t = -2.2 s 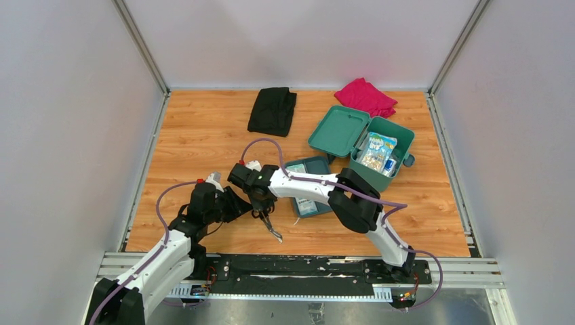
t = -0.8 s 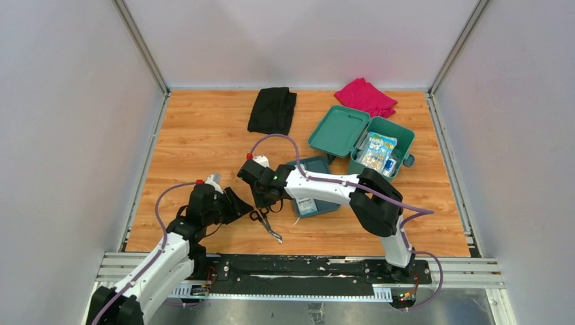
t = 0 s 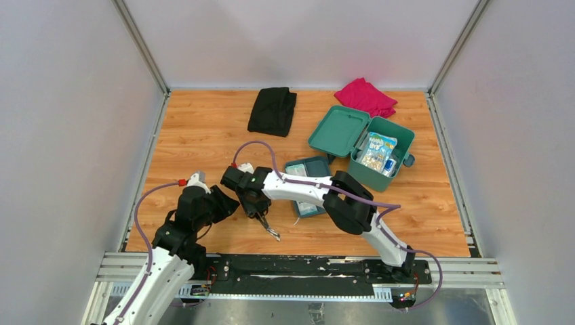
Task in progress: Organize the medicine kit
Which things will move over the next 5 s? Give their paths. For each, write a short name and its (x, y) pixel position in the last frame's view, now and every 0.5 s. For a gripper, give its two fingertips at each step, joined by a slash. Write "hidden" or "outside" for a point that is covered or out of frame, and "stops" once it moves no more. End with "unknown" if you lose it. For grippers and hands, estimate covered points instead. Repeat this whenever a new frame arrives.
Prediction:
robot's right gripper: (253, 214)/(261, 209) (258, 211)/(258, 211) (265, 212)/(265, 212) (259, 220)/(276, 213) (261, 225)/(270, 221) (262, 224)/(262, 224) (267, 220)/(268, 220) (257, 222)/(268, 218) (265, 218)/(265, 218) (268, 211)/(274, 208) (263, 220)/(276, 213)

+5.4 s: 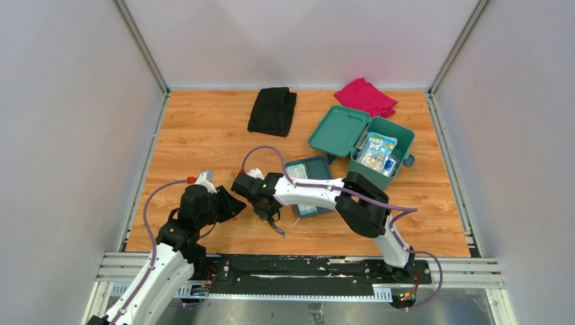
robot's left gripper: (240, 207)/(245, 204) (240, 207)/(246, 205) (241, 207)/(247, 205) (241, 207)/(247, 204) (241, 207)/(247, 204) (241, 207)/(247, 205) (234, 206)/(240, 203) (202, 190)/(212, 183) (199, 193)/(210, 186) (219, 200)/(229, 194) (224, 199)/(234, 193)
robot's right gripper: (267, 216)/(270, 215) (274, 217)/(275, 217) (268, 217)/(283, 210) (268, 214)/(275, 211) (271, 214)/(277, 211) (271, 206)/(274, 205) (260, 218)/(273, 209) (249, 233)/(259, 220) (259, 221)/(260, 221) (281, 212)/(281, 212) (287, 223)/(298, 219)

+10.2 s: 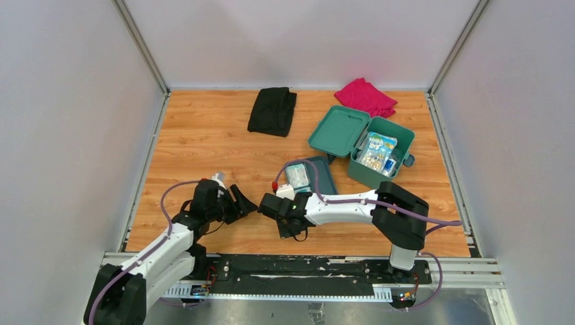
black-handled scissors: hidden hidden hidden hidden (282, 214) (282, 214) (289, 210) (328, 185) (327, 188) (324, 189) (323, 191)
robot's left gripper: (247, 213)/(257, 207) (253, 209)/(261, 202) (259, 205)/(266, 200) (263, 204)/(264, 203) (265, 197)/(266, 197) (268, 194)/(268, 194) (266, 192)/(270, 189) (233, 176)/(254, 174) (217, 179)/(242, 178) (217, 176)/(242, 177) (208, 172)/(235, 173)
robot's right gripper: (287, 234)/(287, 234) (287, 234)/(287, 234) (288, 233)/(288, 233) (288, 232)/(288, 232) (279, 209)/(294, 202) (270, 209)/(280, 202) (279, 201)/(283, 198) (323, 176)/(327, 175) (322, 184)/(325, 182) (321, 179)/(329, 176) (315, 186)/(322, 184)

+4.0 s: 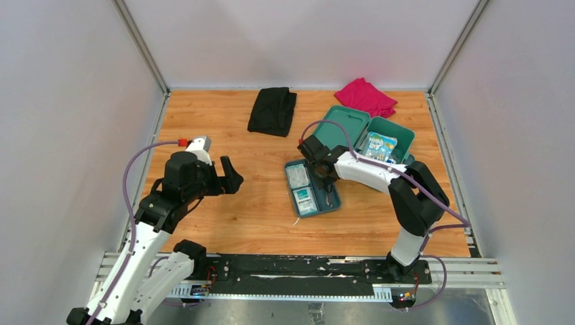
black-handled scissors: (327, 188) (324, 189) (323, 190) (323, 191) (323, 190) (322, 190) (321, 190) (312, 186) (319, 172) (367, 154) (387, 152)
blue-grey divided tray: (312, 187) (312, 187) (312, 187) (312, 187) (312, 187) (312, 188) (311, 189) (300, 182) (307, 163) (361, 146) (380, 145)
robot's left gripper: (218, 179)/(242, 178) (217, 178)/(242, 178) (209, 171)/(235, 172) (209, 173)/(236, 174) (210, 172)/(237, 173) (211, 172)/(237, 173) (212, 173)/(238, 174) (208, 172)/(235, 172) (203, 172)/(230, 171) (204, 172)/(231, 171) (210, 174)/(237, 174)
robot's right gripper: (322, 185)/(326, 183) (321, 180)/(329, 177) (315, 186)/(322, 184) (310, 190)/(314, 189) (312, 192)/(315, 191) (310, 190)/(313, 189) (312, 189)/(312, 189) (296, 196)/(296, 196) (302, 164)/(302, 164) (368, 140)/(368, 140) (386, 144)/(386, 144)

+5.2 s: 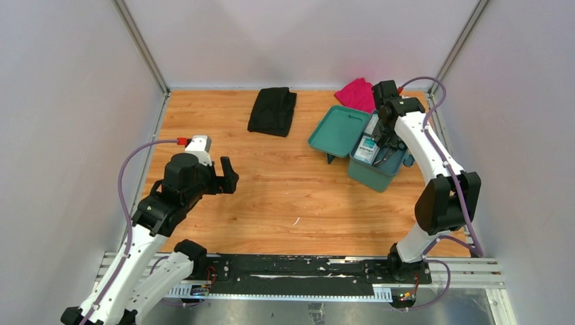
black-handled scissors: (389, 153) (389, 153) (390, 154) (390, 154) (356, 162) (325, 176) (323, 177) (323, 174) stops
blue-grey divided tray: (381, 146) (381, 147) (380, 148) (380, 148) (347, 155) (316, 167) stops
green medicine box with hinged lid: (363, 146) (362, 147) (362, 147) (361, 147) (325, 158) (294, 172) stops
robot's left gripper: (211, 174)/(238, 175) (211, 175)/(238, 176) (212, 175)/(238, 176) (212, 175)/(239, 176) (212, 175)/(238, 176) (223, 188)/(246, 183) (228, 184)/(249, 177) (232, 188)/(252, 181) (241, 187)/(257, 181) (247, 188)/(261, 181) (251, 181)/(263, 176)
robot's right gripper: (383, 146)/(383, 146) (382, 146)/(382, 146) (384, 149)/(384, 149) (380, 151)/(380, 151) (350, 156)/(350, 156) (312, 172)/(315, 171) (313, 178)/(322, 177) (342, 161)/(353, 161) (345, 168)/(357, 169) (340, 170)/(351, 170) (351, 166)/(361, 167)

